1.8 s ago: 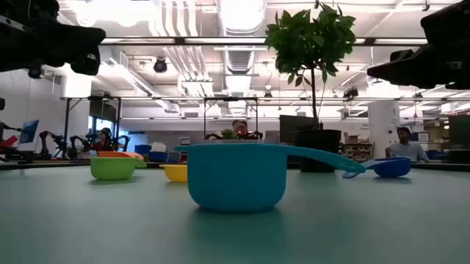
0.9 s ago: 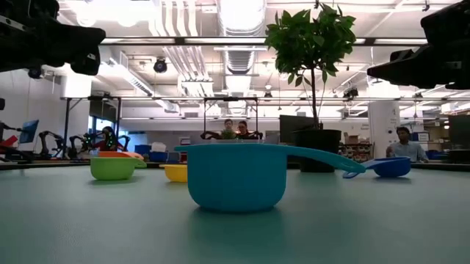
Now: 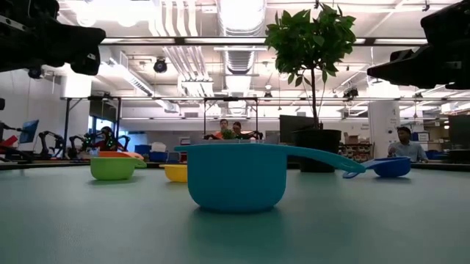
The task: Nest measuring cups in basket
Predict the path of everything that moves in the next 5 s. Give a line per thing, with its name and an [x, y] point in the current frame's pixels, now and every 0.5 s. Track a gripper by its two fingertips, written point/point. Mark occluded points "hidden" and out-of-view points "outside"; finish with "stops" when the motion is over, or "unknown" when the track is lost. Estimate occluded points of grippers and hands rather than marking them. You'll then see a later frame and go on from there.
robot's left gripper: [105, 36]/[104, 36] [105, 36]/[104, 36] [105, 36]/[104, 36] [102, 11]/[101, 10] outside outside outside outside [116, 5]/[116, 5] [117, 2]/[117, 2] [121, 9]/[121, 9]
robot's right gripper: [377, 91]/[375, 91] [377, 91]/[375, 91] [377, 91]/[375, 91] [375, 89]/[373, 90] [372, 84]/[371, 87] [372, 84]/[371, 87] [367, 57]/[366, 60] [373, 23]/[371, 25] [377, 8]/[375, 10] outside/[359, 2] outside

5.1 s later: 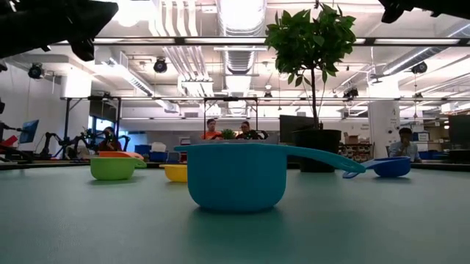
robot's left gripper: [121, 8]/[121, 8] [121, 8]/[121, 8] [124, 16]/[124, 16] [130, 14]/[130, 14] [146, 16]/[146, 16] outside outside [183, 19]/[183, 18] outside [28, 64]/[28, 64] [60, 102]/[60, 102]

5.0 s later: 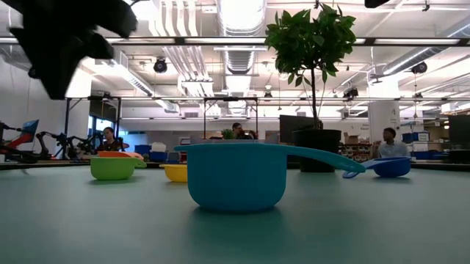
orange measuring cup: [117, 161] [117, 161] [117, 161] [117, 161] [117, 161] [117, 161] [120, 156] [130, 134] [181, 73] [240, 52] [270, 47]
robot's left gripper: [60, 102]/[60, 102] [118, 113]/[118, 113] [121, 140]/[121, 140] [116, 143]/[113, 144] [115, 152]/[107, 156] [104, 160]/[100, 162] [108, 157]/[108, 157] [118, 135]/[118, 135] [163, 80]/[163, 80] [228, 49]/[228, 49] [260, 57]/[260, 57]

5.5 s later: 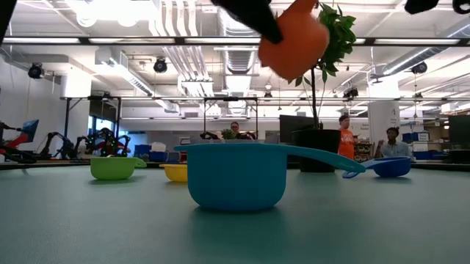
orange measuring cup: [295, 42] [351, 22] [400, 18] [433, 14] [454, 31] [466, 75] [469, 99] [467, 97] hidden hidden hidden
robot's left gripper: [282, 40]/[282, 40] [343, 13]/[343, 13] [397, 7]/[397, 7] [435, 4]/[435, 4] [461, 25]/[461, 25] outside outside outside outside outside outside

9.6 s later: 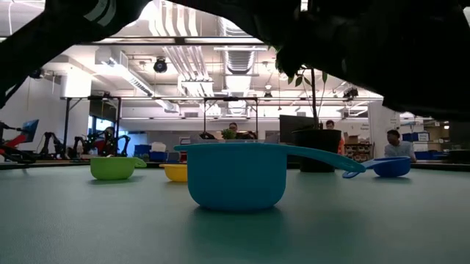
robot's left gripper: outside outside outside outside [427, 162]/[420, 162] [378, 163]/[372, 162] [335, 161]/[331, 160] [338, 160]/[334, 158] [334, 106]/[330, 100] [356, 68]/[350, 59] [311, 70]/[304, 63]

